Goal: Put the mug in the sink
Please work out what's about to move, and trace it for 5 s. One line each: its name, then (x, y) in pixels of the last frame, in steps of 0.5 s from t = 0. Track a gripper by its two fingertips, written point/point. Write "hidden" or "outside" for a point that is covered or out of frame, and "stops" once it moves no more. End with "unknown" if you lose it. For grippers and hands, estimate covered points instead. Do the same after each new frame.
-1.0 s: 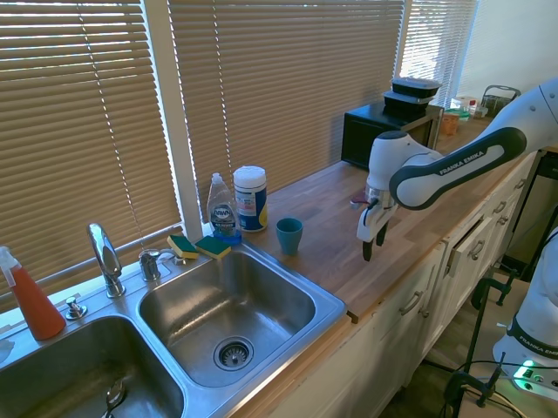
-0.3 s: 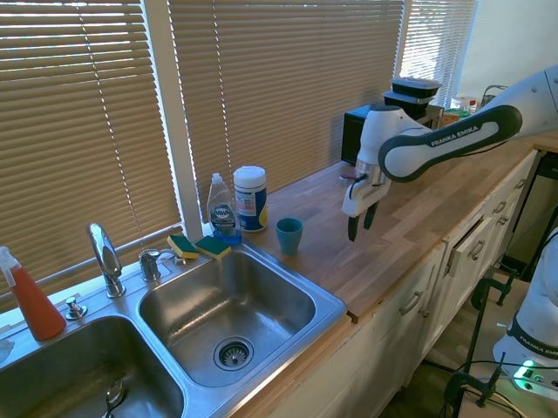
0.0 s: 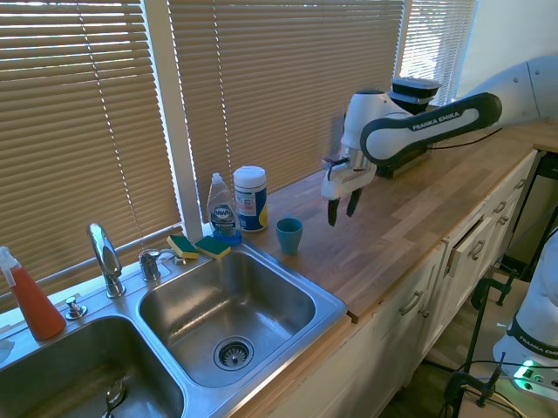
teal cup: (289, 236) (289, 236) (289, 236) (289, 236) (289, 236) (289, 236) (274, 244) (252, 255) (224, 288) (216, 311) (220, 319)
gripper: (348, 215)/(331, 223) (314, 209)/(292, 215) (307, 221)/(285, 227) (308, 228)/(287, 234) (305, 231)/(292, 235) (301, 235)/(296, 237) (298, 233)/(298, 233) (271, 239)/(271, 239) (231, 283)/(231, 283) (226, 306)/(226, 306) (231, 315)/(230, 315)

